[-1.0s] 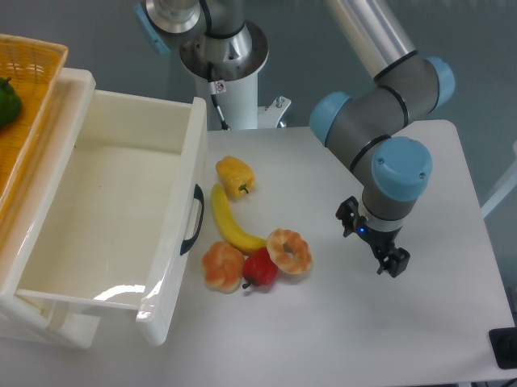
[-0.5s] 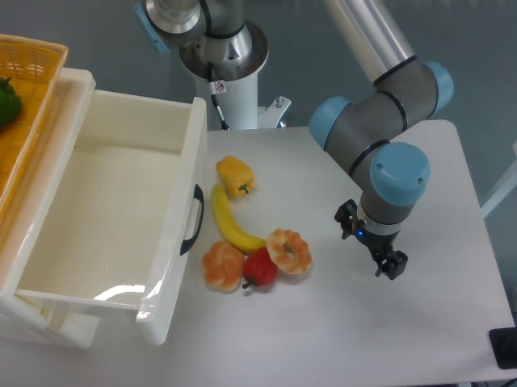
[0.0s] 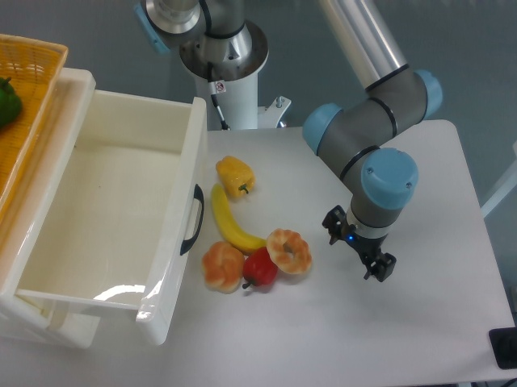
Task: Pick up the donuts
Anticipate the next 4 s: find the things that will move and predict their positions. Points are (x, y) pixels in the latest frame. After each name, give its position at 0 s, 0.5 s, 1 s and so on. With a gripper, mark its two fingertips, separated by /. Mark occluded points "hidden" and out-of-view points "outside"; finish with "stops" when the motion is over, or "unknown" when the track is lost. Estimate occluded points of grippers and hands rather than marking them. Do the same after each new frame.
glazed orange ring donut: (289, 252) (289, 252) (289, 252) (289, 252) (288, 252) (288, 252) (288, 252) (292, 257) (305, 262)
gripper: (369, 273)/(336, 241) (351, 279)/(320, 248) (334, 276)/(304, 245) (322, 283)/(290, 254) (325, 283)/(293, 254) (328, 283)/(297, 256) (322, 281)/(292, 254) (310, 278)/(294, 263) (313, 273)/(313, 273)

